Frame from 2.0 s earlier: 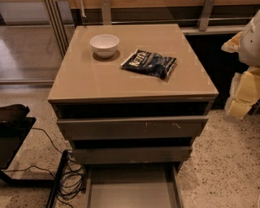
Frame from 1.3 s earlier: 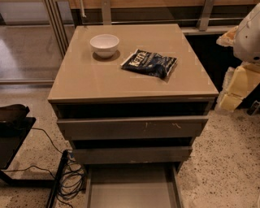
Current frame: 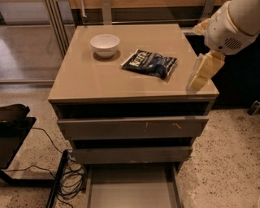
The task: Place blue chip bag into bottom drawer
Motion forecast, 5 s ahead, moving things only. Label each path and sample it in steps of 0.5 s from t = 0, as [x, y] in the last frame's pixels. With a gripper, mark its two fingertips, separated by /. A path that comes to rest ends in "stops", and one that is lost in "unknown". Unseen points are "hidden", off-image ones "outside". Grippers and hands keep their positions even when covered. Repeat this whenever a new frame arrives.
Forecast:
blue chip bag: [149, 64] [149, 64] [149, 64] [149, 64] [149, 64] [149, 64] [148, 62] [148, 62] [149, 62] [150, 62] [154, 66]
robot gripper: [191, 90]/[193, 30] [184, 84]/[190, 33] [176, 80]/[185, 33] [168, 80]/[177, 37] [163, 82]/[170, 43] [158, 83]/[165, 48] [154, 82]/[160, 53] [153, 76]/[156, 57] [154, 70]/[154, 61] [154, 68]/[155, 61] [158, 71]/[159, 63]

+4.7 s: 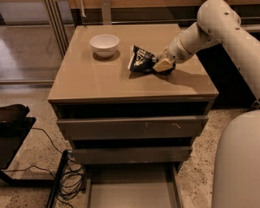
blue chip bag: [150, 62] [156, 67] [162, 73] [168, 79] [172, 98] [174, 125] [170, 140] [161, 150] [155, 160] [155, 163] [155, 161]
robot gripper: [154, 68]/[155, 61] [160, 72]/[161, 64] [165, 77]/[167, 68] [171, 83]/[172, 74] [176, 104]/[177, 93] [179, 131]/[180, 120] [174, 146]/[175, 136] [165, 155]/[167, 146] [159, 166]/[161, 158] [159, 169]/[160, 162] [158, 167]/[160, 160]

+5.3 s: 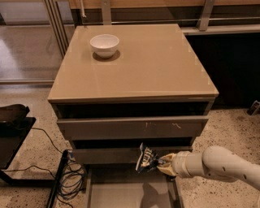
blue chip bag: [154, 161] [149, 165] [147, 173] [147, 182] [146, 182] [144, 182] [144, 182] [142, 182] [141, 183] stops
robot gripper: [157, 167]/[158, 160] [152, 170]/[153, 163] [149, 178]/[150, 171] [148, 186]/[149, 179] [147, 186]/[148, 179] [146, 186]/[147, 180] [145, 185]/[147, 180] [143, 185]/[145, 180] [142, 186]/[144, 179] [141, 188]/[144, 178] [140, 190]/[143, 178]

